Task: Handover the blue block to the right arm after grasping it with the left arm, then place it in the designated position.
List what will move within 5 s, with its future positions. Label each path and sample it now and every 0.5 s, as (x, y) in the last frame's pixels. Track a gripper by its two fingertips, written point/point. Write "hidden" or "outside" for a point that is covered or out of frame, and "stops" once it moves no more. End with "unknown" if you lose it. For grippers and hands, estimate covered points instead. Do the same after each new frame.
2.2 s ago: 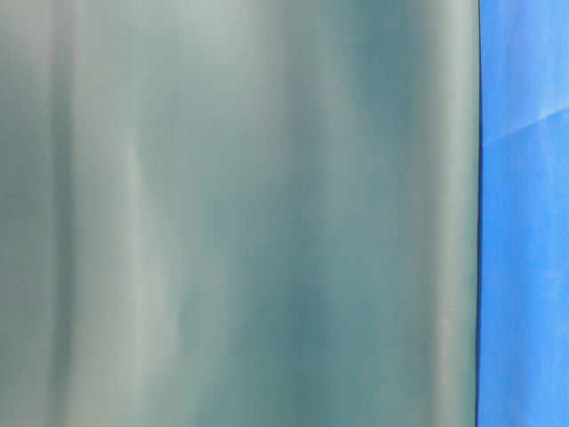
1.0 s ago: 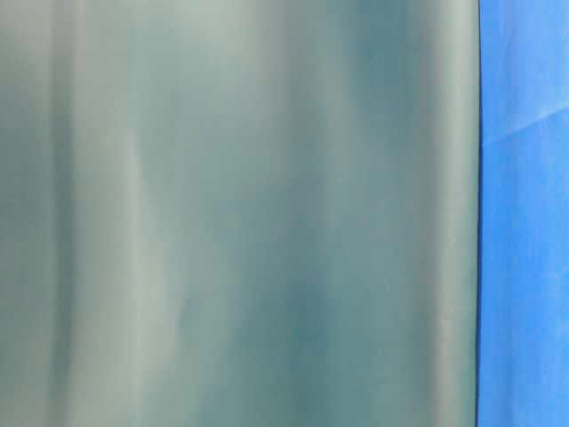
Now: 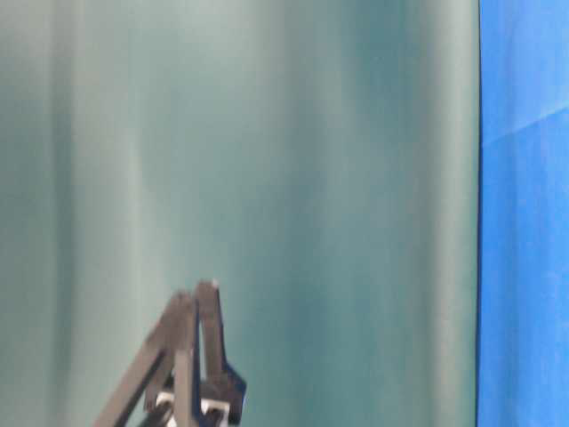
left gripper: (186, 294)/(208, 284) (216, 249)/(232, 247) (302, 257)/(304, 254) (337, 255)/(334, 251) (340, 248)/(335, 241) (343, 243)/(338, 236) (346, 240)/(340, 233) (442, 239)/(426, 237) (549, 242)/(520, 244) outside outside

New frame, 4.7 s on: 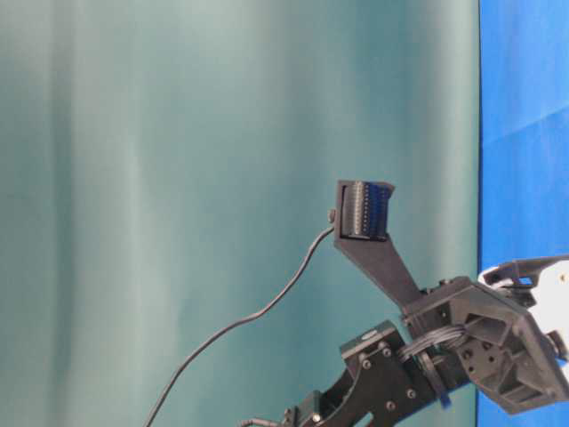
blue block: hidden hidden hidden (454, 263) (355, 270) (276, 277) (277, 278) (259, 275) (209, 265) (171, 280) (161, 284)
left gripper: outside outside outside (492, 267)/(476, 269) (389, 274)/(380, 273) (307, 280)/(304, 277) (309, 281)/(305, 278) (288, 275)/(285, 274) (234, 260)/(232, 264) (187, 268)/(197, 274) (175, 269)/(188, 276)

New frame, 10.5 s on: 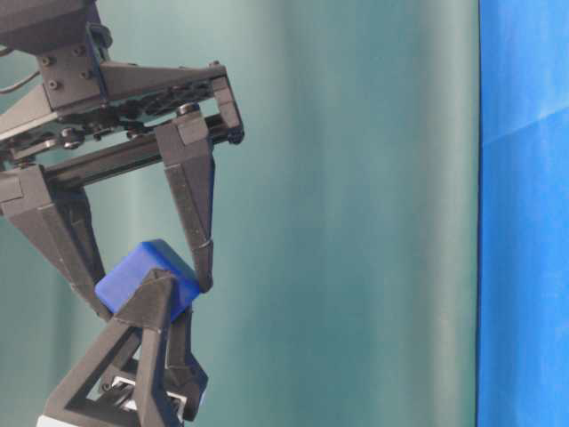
blue block: (148, 286) (146, 287) (151, 271) (139, 155) (136, 114) (143, 101) (152, 86) (161, 81) (163, 80) (170, 77) (225, 43)
left gripper: (164, 271)/(182, 276) (159, 275)/(185, 275) (154, 278)/(182, 275) (149, 285)/(178, 276) stops
right gripper: (109, 318)/(205, 289) (108, 318)/(203, 290) (116, 301)/(208, 271) (107, 189)/(195, 160) (105, 150)/(191, 121) (124, 128)/(181, 107) (149, 103)/(169, 91) (163, 95)/(173, 85) (166, 94)/(176, 85) (173, 91)/(183, 81) (221, 57)/(243, 41)

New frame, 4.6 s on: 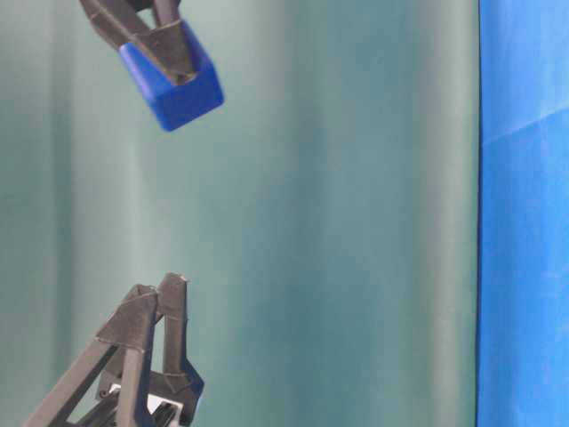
blue block: (172, 76) (241, 33) (256, 23) (284, 42) (424, 131) (540, 205) hidden hidden hidden hidden hidden
right gripper: (175, 90)/(185, 80) (234, 47)/(261, 30) (248, 38)/(278, 19) (275, 56)/(306, 37) (417, 143)/(450, 127) (533, 215)/(567, 201) outside outside outside (445, 213)/(485, 210) (307, 125)/(321, 111)

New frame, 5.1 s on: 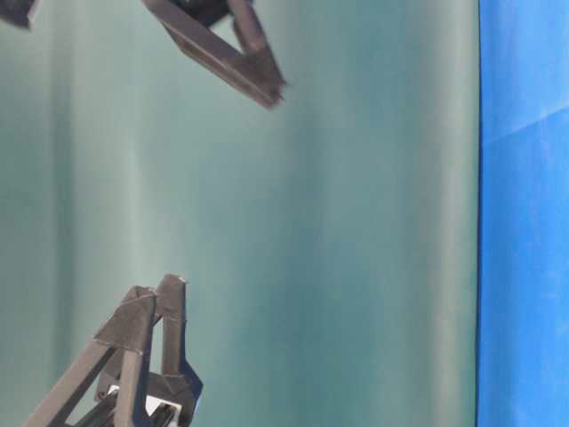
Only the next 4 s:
right gripper: (273, 103)/(281, 87) (227, 56)/(224, 34) (193, 77)/(185, 49) (201, 89)/(187, 55) (209, 95)/(194, 60) stops

